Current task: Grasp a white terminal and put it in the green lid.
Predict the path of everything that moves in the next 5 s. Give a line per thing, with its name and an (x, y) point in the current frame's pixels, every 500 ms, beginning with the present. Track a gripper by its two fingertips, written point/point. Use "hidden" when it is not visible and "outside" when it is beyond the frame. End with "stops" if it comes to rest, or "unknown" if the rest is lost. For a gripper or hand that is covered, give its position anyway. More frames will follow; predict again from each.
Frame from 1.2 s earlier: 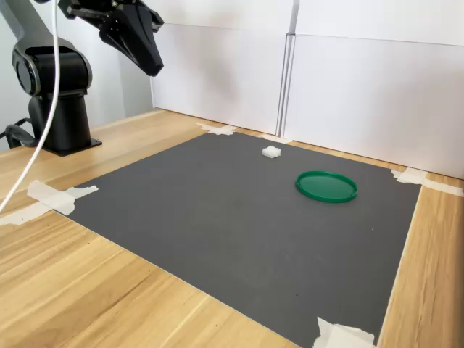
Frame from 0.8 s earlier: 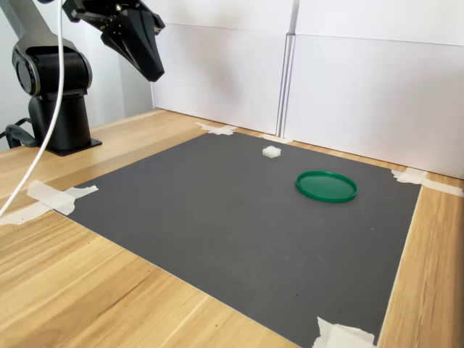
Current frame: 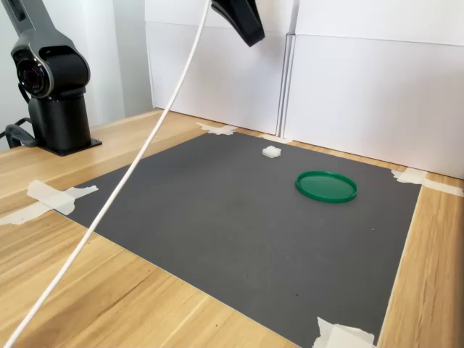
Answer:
white terminal: (271, 152) (271, 152) (271, 152) (271, 152) (271, 152) (271, 152) (271, 152) (274, 147) (289, 149) (310, 158) (317, 175)
black robot gripper: (254, 41)/(257, 43) (262, 77)/(265, 78) (258, 98)/(272, 104) (259, 110)/(279, 118) (262, 124)/(280, 134) (264, 139)/(280, 150) (265, 149)/(279, 158) (269, 147)/(281, 153) (285, 148)/(297, 155) (307, 157)/(321, 165) (313, 174)/(327, 182)

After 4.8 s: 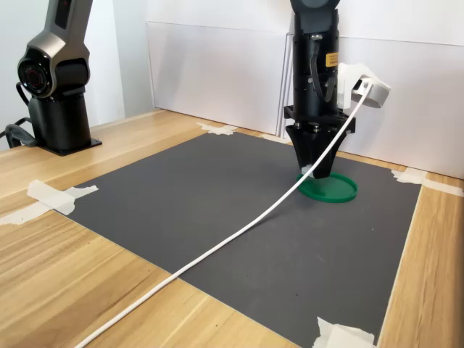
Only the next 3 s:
white terminal: (312, 170) (323, 182) (326, 182) (335, 178) (334, 182) stops
black robot gripper: (309, 170)/(323, 177) (320, 181)/(334, 189) (322, 181)/(336, 189) (328, 172)/(344, 180) (325, 169)/(341, 178) outside outside

